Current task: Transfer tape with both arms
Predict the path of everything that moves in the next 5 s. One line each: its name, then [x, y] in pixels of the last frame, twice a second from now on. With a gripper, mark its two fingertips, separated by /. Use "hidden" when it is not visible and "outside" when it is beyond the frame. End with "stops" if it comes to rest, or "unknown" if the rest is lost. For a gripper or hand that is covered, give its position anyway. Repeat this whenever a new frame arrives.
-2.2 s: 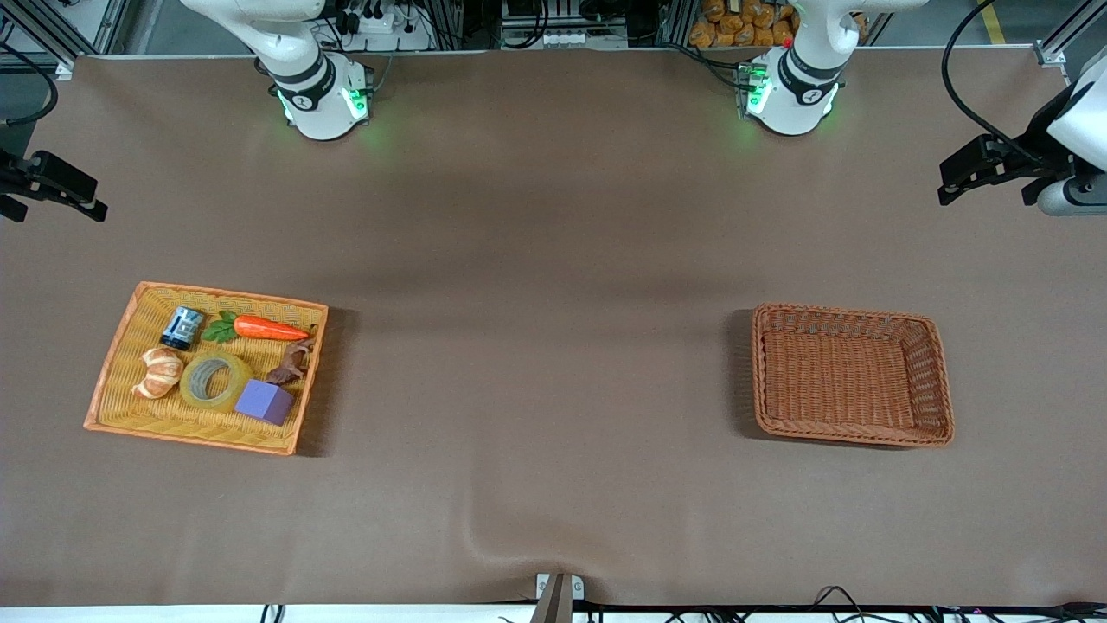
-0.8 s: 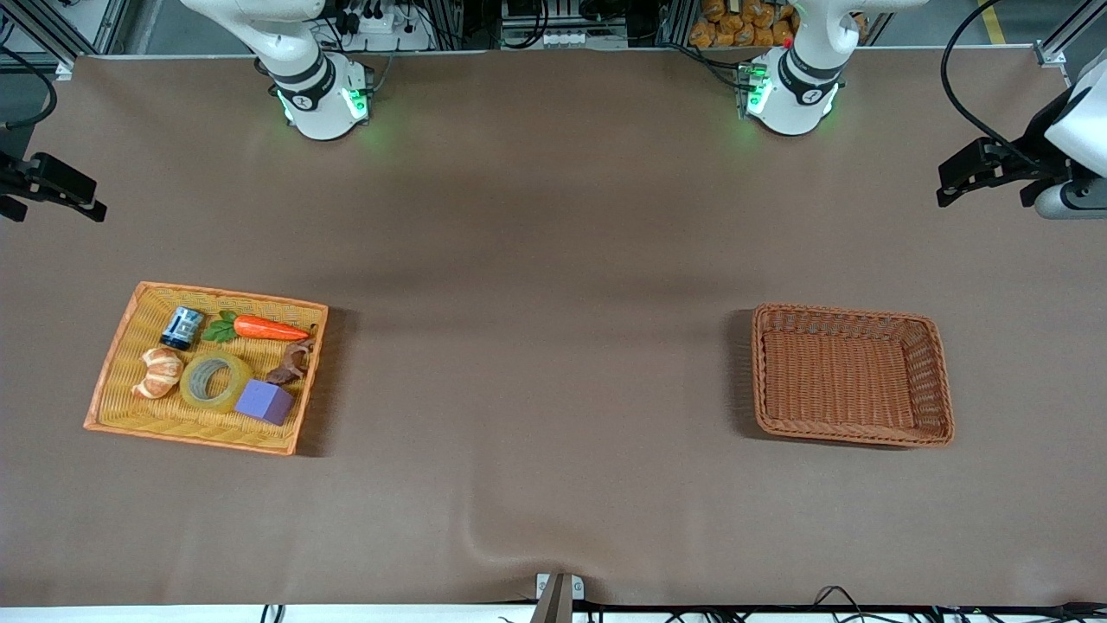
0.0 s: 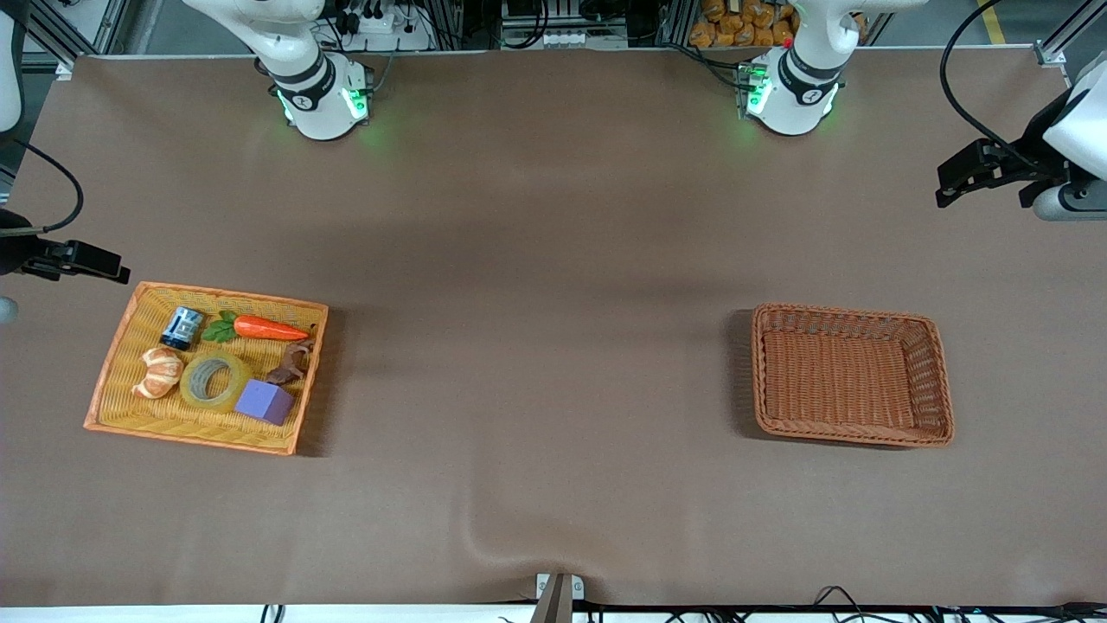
yellow tape roll: [216, 381] [216, 381] [216, 381] [216, 381] [216, 381] [216, 381] [217, 380] [199, 384] [181, 378] [245, 361] [367, 354]
robot's right gripper: [61, 274]/[124, 277] [70, 300]/[130, 304] [86, 345]/[138, 352] [127, 375]/[172, 384] [160, 381]/[205, 387] [167, 378]/[211, 384] [188, 373]/[210, 376] [181, 381]/[192, 382] [127, 369]/[140, 370] [197, 359]/[210, 360] [335, 349]/[347, 349]

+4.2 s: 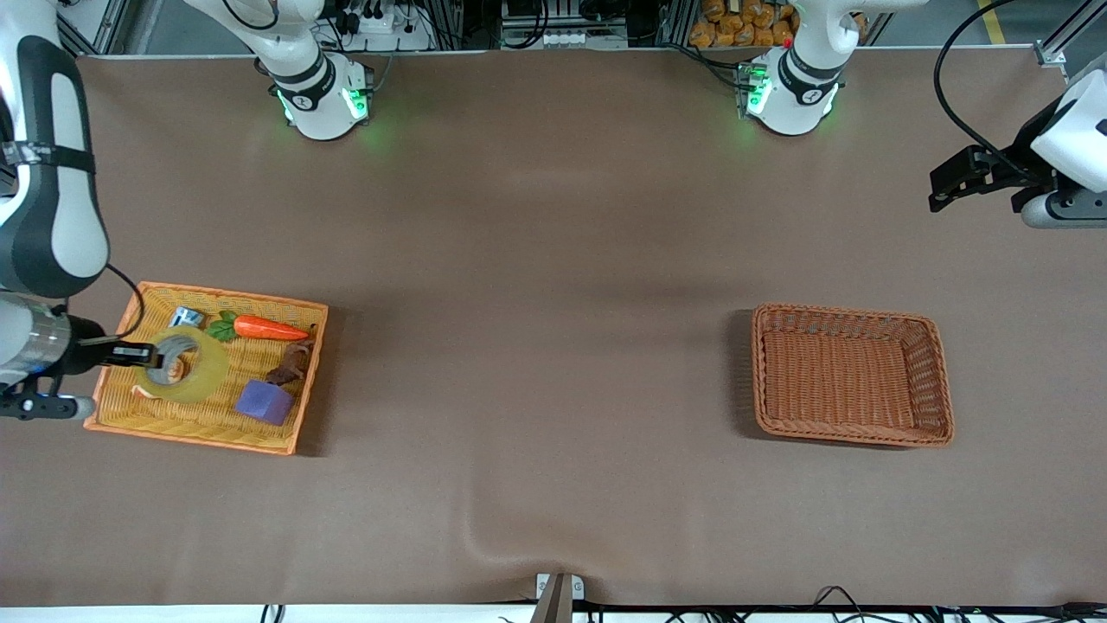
yellow tape roll: [183, 365] [305, 358] [427, 351] [521, 345] [542, 349] stops
robot's right gripper: [148, 361]/[161, 361] [258, 356]/[270, 356] [408, 344]/[420, 344] [493, 340]/[504, 341] [518, 340]/[529, 341] [507, 340]/[544, 346] [452, 358]/[500, 366] [337, 361]/[388, 370] [187, 345]/[239, 354] [91, 291]/[151, 293] [28, 246]/[96, 248]

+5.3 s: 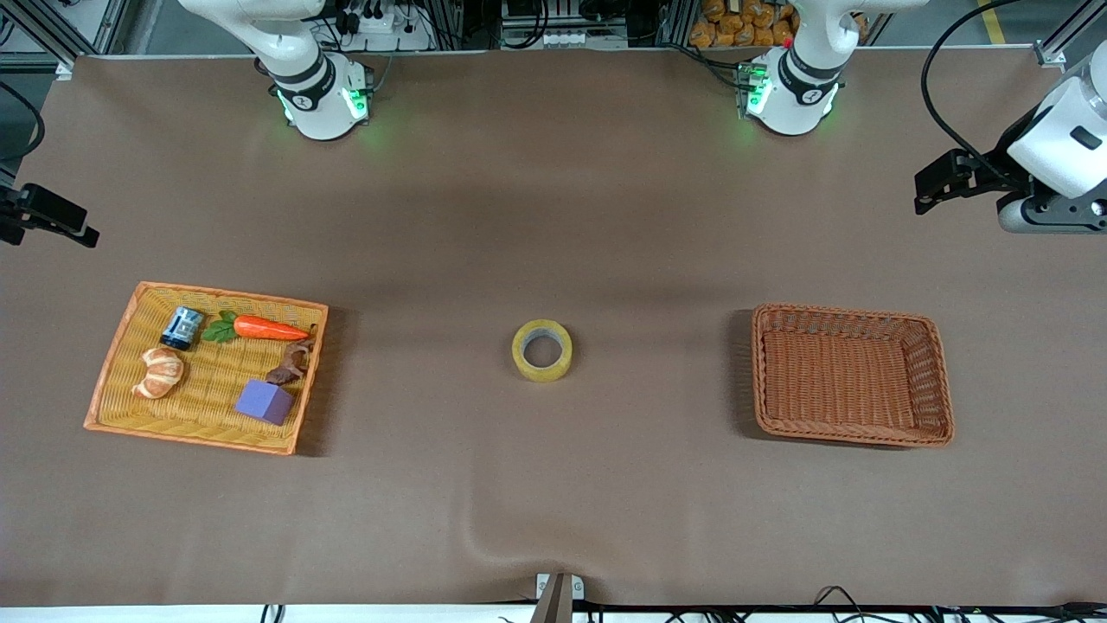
yellow tape roll: [543, 350] [543, 350] [543, 350] [543, 350] [543, 350] [543, 350] [543, 350] [542, 354] [643, 354] [756, 352] [836, 353]
robot's left gripper: [922, 208]/[998, 209] [904, 207]/[979, 211] [773, 232]/[844, 238] [671, 310]/[730, 316] [591, 343]/[642, 343] [551, 341]/[598, 340] [546, 348]/[579, 347] [556, 354]/[567, 354] [653, 381]/[666, 380] [808, 369]/[821, 369] [857, 362]/[869, 364]

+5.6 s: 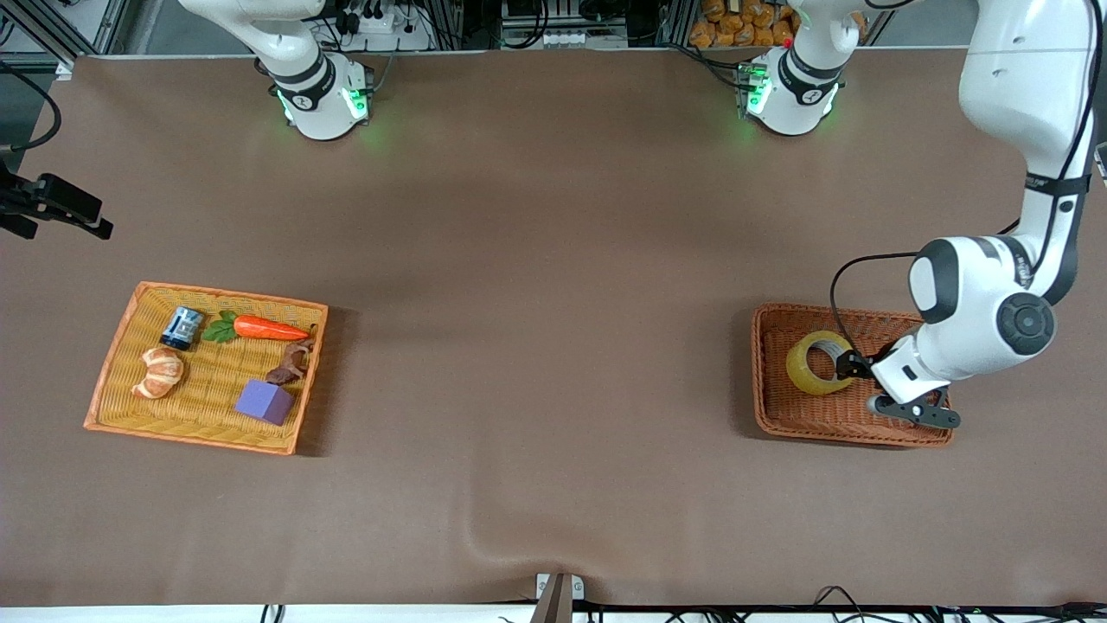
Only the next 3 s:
robot's left gripper: [844, 376]/[879, 384] [914, 338]/[978, 352] [974, 271]/[1051, 280] [971, 228]/[1050, 234] [966, 219]/[1044, 225] stops

